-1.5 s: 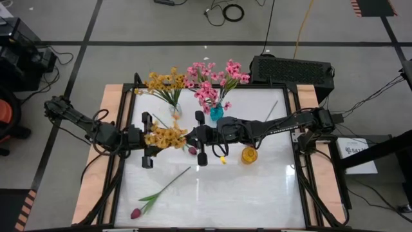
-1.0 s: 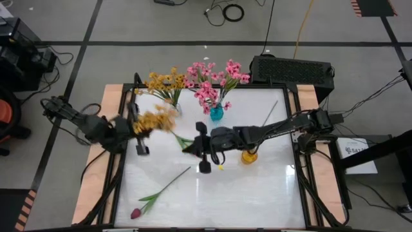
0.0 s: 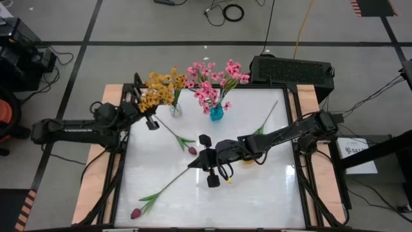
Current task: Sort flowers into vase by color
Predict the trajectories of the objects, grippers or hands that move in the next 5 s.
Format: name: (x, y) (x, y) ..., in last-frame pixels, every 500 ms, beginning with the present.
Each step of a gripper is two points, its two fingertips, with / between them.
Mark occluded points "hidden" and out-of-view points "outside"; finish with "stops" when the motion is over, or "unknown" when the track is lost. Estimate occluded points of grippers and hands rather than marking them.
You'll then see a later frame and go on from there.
yellow flower sprig: (158, 96) (160, 95) (162, 94) (166, 95) (167, 96) stops
robot's left gripper: (162, 95)/(163, 97) (165, 93)/(165, 95) (169, 94)/(170, 96) (173, 97)/(174, 99) (172, 96)/(176, 103) (165, 93)/(173, 106) (159, 98)/(167, 112) (157, 103)/(165, 117) (159, 119)/(165, 132) (170, 142)/(171, 154) (183, 147)/(183, 156)
robot's right gripper: (188, 167)/(188, 167) (190, 168)/(190, 168) (190, 168)/(190, 168) (190, 168)/(190, 168) (191, 168)/(191, 168) (191, 168)/(191, 168) (191, 168)/(191, 168) (191, 168)/(191, 168) (193, 168)/(193, 168) (201, 173)/(201, 173) (204, 174)/(204, 174)

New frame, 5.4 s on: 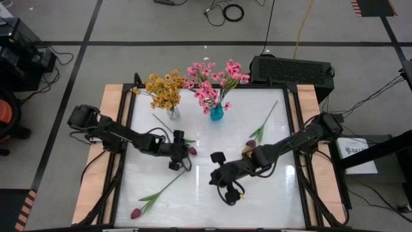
purple tulip: (179, 139) (179, 136) (178, 138) (181, 143) (184, 150) (188, 156) (192, 158) (196, 160) (198, 158) (218, 151) (245, 136)
robot's left gripper: (189, 146)/(188, 154) (187, 142)/(185, 150) (187, 145)/(187, 149) (190, 150)/(190, 151) (195, 150)/(195, 150) (190, 158)/(190, 158) (199, 162)/(199, 162) (200, 162)/(200, 162) (202, 161)/(202, 162) (198, 157)/(198, 171) (185, 158)/(185, 172)
robot's right gripper: (210, 184)/(210, 184) (215, 197)/(215, 197) (214, 195)/(214, 195) (214, 195)/(214, 195) (213, 186)/(213, 186) (208, 174)/(208, 174) (198, 165)/(198, 159) (195, 170)/(194, 159) (194, 164)/(194, 163) (214, 157)/(214, 157) (247, 136)/(247, 136)

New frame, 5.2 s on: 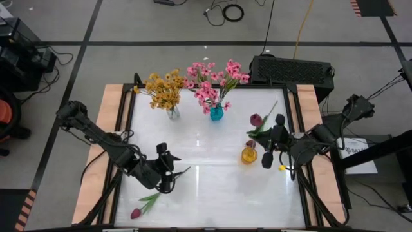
purple tulip: (154, 197) (154, 197) (154, 197) (154, 197) (154, 197) (154, 197) (153, 195) (152, 190) (159, 180) (165, 170) (167, 166)
robot's left gripper: (181, 160)/(182, 173) (178, 160)/(180, 172) (178, 163)/(180, 174) (180, 171)/(180, 182) (176, 176)/(178, 186) (166, 183)/(168, 189) (165, 183)/(166, 188) (165, 186)/(165, 186) (177, 177)/(177, 177) (184, 165)/(184, 165) (181, 163)/(181, 163)
robot's right gripper: (250, 135)/(250, 134) (251, 134)/(251, 133) (250, 134)/(251, 133) (248, 139)/(252, 132) (256, 142)/(259, 133) (256, 143)/(259, 135) (256, 144)/(258, 136) (254, 146)/(255, 137) (251, 153)/(252, 142) (222, 170)/(223, 159) (206, 165)/(207, 155)

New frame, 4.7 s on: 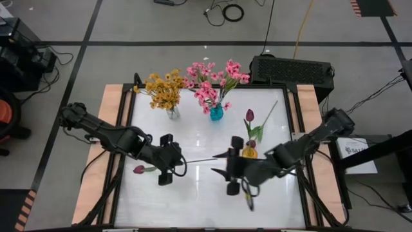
purple tulip: (167, 166) (167, 166) (167, 166) (167, 165) (167, 165) (169, 164) (176, 159) (188, 139) (188, 141) (186, 149) (182, 157)
robot's left gripper: (182, 163)/(182, 163) (181, 163)/(181, 163) (181, 163)/(181, 163) (181, 163)/(181, 163) (181, 163)/(181, 164) (181, 163)/(181, 164) (184, 155)/(183, 165) (162, 141)/(163, 156) (164, 148)/(166, 163) (193, 159)/(196, 174) (208, 154)/(209, 171)
robot's right gripper: (212, 168)/(213, 157) (205, 165)/(205, 156) (205, 161)/(205, 160) (206, 160)/(206, 160) (204, 163)/(205, 157) (205, 161)/(205, 161) (210, 159)/(210, 159) (234, 144)/(234, 144) (238, 144)/(238, 144) (229, 152)/(229, 152) (223, 160)/(223, 159)

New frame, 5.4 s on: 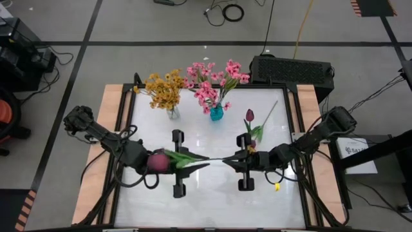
purple tulip: (180, 160) (182, 159) (191, 155) (200, 152) (215, 147) (237, 141) (263, 136) stops
robot's left gripper: (209, 159)/(210, 165) (207, 155)/(207, 156) (214, 155)/(214, 155) (214, 158)/(214, 159) (213, 157)/(213, 159) (207, 157)/(208, 170) (204, 164)/(205, 176) stops
robot's right gripper: (223, 159)/(223, 159) (224, 159)/(224, 152) (219, 161)/(219, 150) (204, 158)/(205, 148) (206, 153)/(206, 152) (238, 143)/(238, 143) (259, 142)/(259, 142) (261, 135)/(261, 135) (258, 137)/(258, 136) (255, 139)/(257, 135) (265, 143)/(267, 134)

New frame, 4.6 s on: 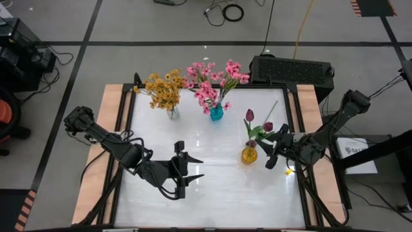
purple tulip: (250, 130) (250, 130) (250, 130) (250, 130) (250, 130) (250, 130) (249, 131) (241, 135) (238, 137) stops
purple tulip: (260, 135) (264, 135) (265, 135) (265, 135) (265, 135) (265, 135) (262, 129) (253, 126) (249, 125) stops
robot's right gripper: (255, 140)/(258, 134) (266, 145)/(268, 136) (270, 148)/(273, 139) (263, 143)/(266, 135) (265, 136)/(270, 130) (264, 130)/(269, 127) (265, 122)/(271, 122) (267, 121)/(273, 121) (266, 118)/(272, 119) (265, 117)/(271, 118) (268, 117)/(268, 117)

